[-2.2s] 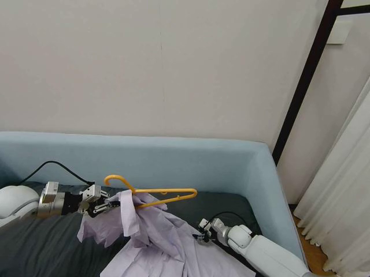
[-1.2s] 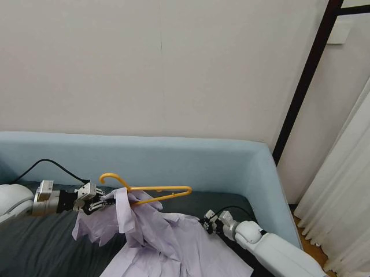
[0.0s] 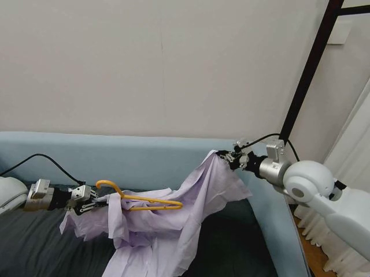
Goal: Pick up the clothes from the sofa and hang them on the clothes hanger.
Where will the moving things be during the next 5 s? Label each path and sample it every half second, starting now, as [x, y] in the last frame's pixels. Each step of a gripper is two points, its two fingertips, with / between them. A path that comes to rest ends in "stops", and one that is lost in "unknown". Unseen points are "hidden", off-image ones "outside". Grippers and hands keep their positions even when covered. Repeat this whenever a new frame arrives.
lavender shirt: [165, 218] [170, 209] [169, 205] [167, 213] [173, 214] [179, 206] [174, 197] [177, 183] [181, 184] [190, 190] [195, 193]
orange clothes hanger: [127, 200] [129, 194] [132, 180] [150, 174] [164, 177] [169, 175] [172, 149] [176, 132] [183, 137] [202, 154] [209, 160]
robot's left gripper: [113, 202]/[113, 202] [114, 196]/[114, 196] [118, 182]/[118, 182] [134, 167]/[134, 167] [153, 177]/[153, 177] [156, 183]/[156, 184] [161, 145]/[161, 145] [163, 130]/[163, 130] [167, 134]/[167, 134] [188, 146]/[188, 146] [194, 152]/[194, 152]
robot's right gripper: [217, 152]/[217, 152] [226, 141]/[226, 141] [212, 142]/[212, 142] [191, 177]/[191, 177] [203, 159]/[202, 159] [216, 133]/[216, 133] [192, 178]/[192, 178] [195, 206]/[193, 208] [224, 168]/[209, 177] [245, 150]/[221, 154] [251, 153]/[228, 154]

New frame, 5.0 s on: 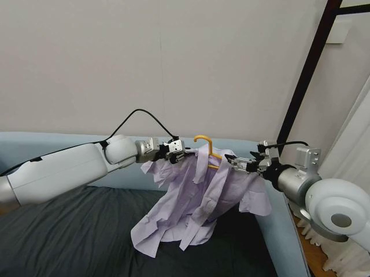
lavender shirt: [195, 193] [196, 194] [200, 193] [207, 192] [212, 190] [211, 186] [210, 184] [209, 187] [207, 192] [207, 199] [211, 208]
orange clothes hanger: [209, 160] [209, 161] [210, 162] [217, 155] [222, 147] [217, 144] [213, 142] [211, 148] [208, 155] [209, 164] [213, 176]
robot's left gripper: [194, 152]/[194, 152] [193, 155]/[193, 155] [195, 154]/[195, 155] [196, 157]/[196, 158] [201, 153]/[201, 153] [197, 151]/[197, 151] [195, 149]/[195, 149] [187, 143]/[187, 143] [188, 146]/[188, 146] [194, 162]/[194, 163] [199, 172]/[199, 172]
robot's right gripper: [251, 153]/[228, 154] [242, 158]/[229, 159] [240, 156]/[238, 156] [245, 140]/[244, 140] [238, 140]/[238, 140] [232, 145]/[232, 145] [236, 160]/[231, 167] [237, 161]/[216, 177] [262, 147]/[245, 168] [264, 161]/[249, 179] [252, 174]/[240, 190]

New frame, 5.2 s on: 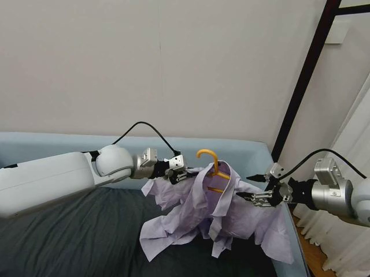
lavender shirt: [213, 211] [213, 214] [214, 212] [215, 204] [212, 193] [213, 180] [222, 175] [224, 175] [223, 177] [224, 175] [221, 176]
orange clothes hanger: [215, 181] [215, 184] [214, 180] [215, 170] [218, 154] [222, 134] [227, 129] [227, 129] [225, 130] [227, 129] [224, 130]
robot's left gripper: [198, 174]/[198, 174] [198, 177]/[198, 177] [193, 168]/[194, 176] [164, 153]/[172, 171] [137, 155]/[154, 171] [156, 145]/[178, 154] [183, 127]/[206, 134] [197, 130]/[211, 134] [207, 134]/[208, 135] [215, 129]/[215, 129] [212, 134]/[215, 135]
robot's right gripper: [248, 180]/[239, 193] [241, 192]/[240, 194] [239, 190]/[238, 192] [237, 183]/[236, 185] [237, 163]/[236, 164] [241, 142]/[239, 143] [245, 137]/[244, 138] [247, 138]/[246, 139] [246, 140]/[245, 141] [246, 139]/[245, 140] [243, 140]/[242, 141]

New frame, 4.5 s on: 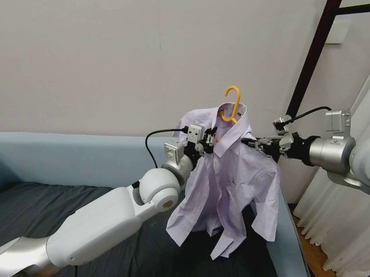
lavender shirt: [224, 175] [221, 176] [228, 170] [240, 140] [248, 106] [274, 93] [302, 97] [308, 108] [302, 110] [302, 110] [303, 113]
orange clothes hanger: [227, 129] [224, 130] [233, 121] [245, 89] [260, 48] [289, 21] [321, 16] [330, 24] [332, 27] [336, 32] [335, 42]
robot's left gripper: [215, 129]/[215, 129] [212, 134]/[215, 135] [177, 148]/[192, 155] [129, 183]/[155, 189] [104, 230]/[133, 226] [106, 235]/[134, 229] [106, 235]/[133, 229] [105, 233]/[132, 227] [100, 234]/[127, 227] [97, 233]/[126, 227] [85, 228]/[116, 223]
robot's right gripper: [246, 139]/[245, 140] [243, 140]/[242, 141] [253, 129]/[251, 129] [264, 98]/[262, 98] [275, 51]/[273, 50] [312, 15]/[310, 15] [345, 17]/[342, 18] [348, 27]/[344, 28] [340, 26]/[337, 26] [345, 32]/[342, 32] [341, 44]/[339, 44]

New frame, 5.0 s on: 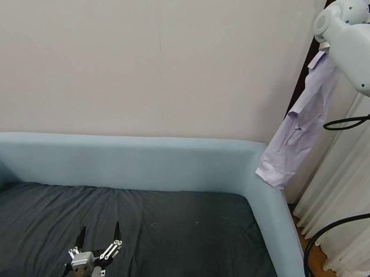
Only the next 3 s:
orange clothes hanger: [335, 42] [331, 44] stops
robot's left gripper: [85, 228]/[116, 223] [83, 229]/[114, 223] [82, 230]/[113, 224] [81, 231]/[112, 224] [86, 233]/[116, 227] [92, 236]/[123, 233] [99, 237]/[129, 235]
robot's right gripper: [341, 44]/[339, 44] [337, 40]/[327, 42] [335, 12]/[306, 18] [260, 89]/[237, 89] [292, 166]/[265, 168] [299, 236]/[269, 235] [301, 237]/[269, 236]

